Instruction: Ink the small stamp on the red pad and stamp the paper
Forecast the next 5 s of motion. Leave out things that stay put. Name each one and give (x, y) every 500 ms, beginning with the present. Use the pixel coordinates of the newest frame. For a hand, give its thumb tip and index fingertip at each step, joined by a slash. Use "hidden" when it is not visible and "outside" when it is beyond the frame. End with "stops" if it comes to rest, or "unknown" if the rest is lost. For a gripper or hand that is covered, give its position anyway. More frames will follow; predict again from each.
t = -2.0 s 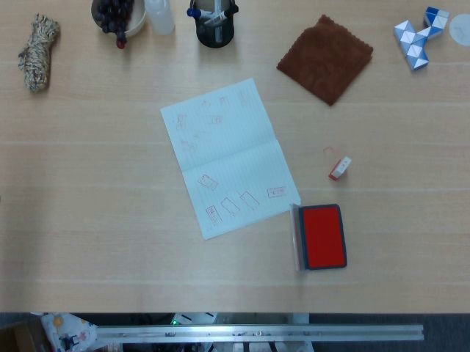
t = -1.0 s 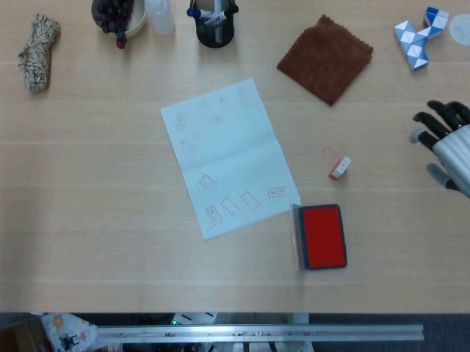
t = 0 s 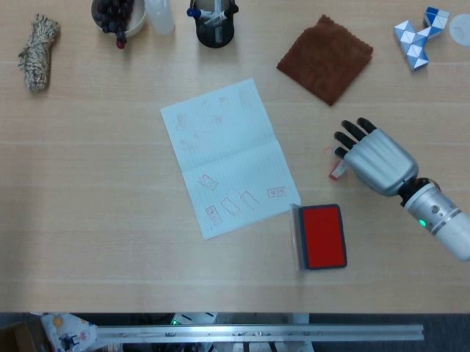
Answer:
small white and red stamp: (340, 168) (340, 168) (340, 168) (340, 169) (339, 171) (341, 202) (328, 217) (326, 221) (323, 223) (324, 226) (322, 210)
silver five-fingered robot hand: (357, 173)/(337, 152) (347, 174)/(328, 155) (348, 172)/(333, 155) (345, 172)/(332, 156) (344, 172)/(331, 156) (346, 203)/(330, 190) (333, 219)/(315, 206) (330, 222)/(311, 210) (328, 224)/(308, 211) (328, 227)/(306, 214) (327, 212)/(310, 200)

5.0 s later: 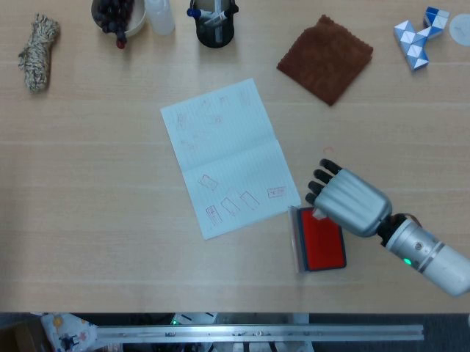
small white and red stamp: (322, 210) (297, 180) (276, 172) (275, 175) (275, 175) (274, 175) (274, 175) (277, 172) (311, 152) (327, 148) (328, 152)
silver five-fingered robot hand: (327, 212)/(310, 200) (303, 181)/(287, 165) (281, 174)/(259, 160) (279, 176)/(258, 162) (278, 177)/(257, 163) (278, 177)/(256, 163) (278, 177)/(256, 164) (282, 173)/(263, 157) (316, 152)/(299, 136) (332, 149)/(315, 132) (333, 152)/(315, 135)

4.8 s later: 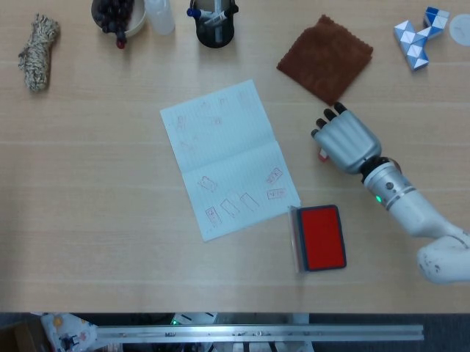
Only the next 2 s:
silver five-fingered robot hand: (332, 152)/(315, 135) (334, 153)/(315, 135) (338, 153)/(316, 133) (379, 138)/(362, 113) outside

